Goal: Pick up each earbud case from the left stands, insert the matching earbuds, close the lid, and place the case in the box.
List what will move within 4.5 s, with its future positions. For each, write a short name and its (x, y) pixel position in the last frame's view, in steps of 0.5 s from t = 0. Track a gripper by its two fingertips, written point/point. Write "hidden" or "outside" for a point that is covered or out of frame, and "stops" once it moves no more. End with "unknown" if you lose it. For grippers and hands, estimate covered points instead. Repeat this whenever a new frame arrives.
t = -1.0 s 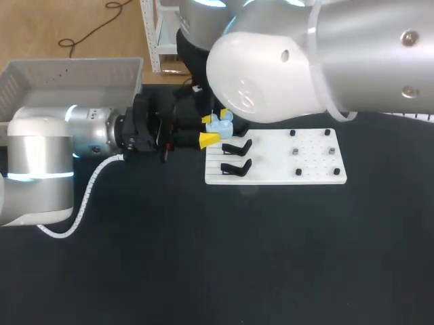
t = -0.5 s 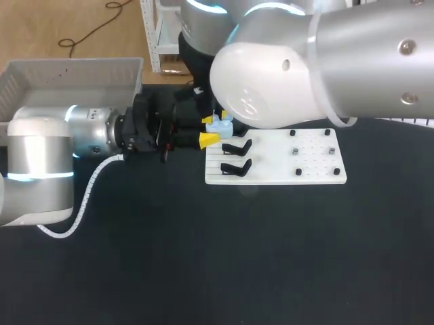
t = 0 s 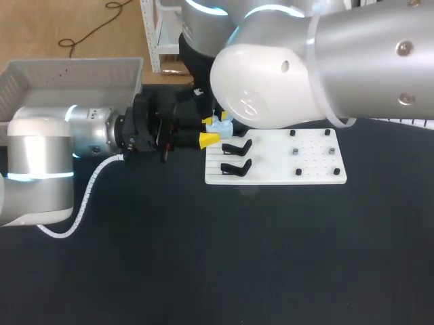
light blue earbud case: (220, 125) (220, 125) (220, 125) (220, 125) (220, 125) (220, 126) (219, 126) (203, 107) (144, 63) (108, 37)
robot's left gripper: (220, 126)/(219, 135) (220, 126)/(219, 135) (220, 126)/(219, 135) (220, 126)/(219, 135) (220, 126)/(219, 135) (220, 126)/(219, 135) (220, 126)/(219, 135) (211, 106)/(211, 114) (157, 52)/(159, 59) (88, 37)/(93, 43)
robot's right gripper: (211, 122)/(219, 119) (206, 123)/(222, 116) (207, 91)/(252, 85) (225, 101)/(269, 101) (228, 111)/(272, 111) (227, 115)/(272, 114) (224, 91)/(270, 92) (251, 95)/(296, 95) (262, 100)/(306, 101) (262, 101)/(306, 101)

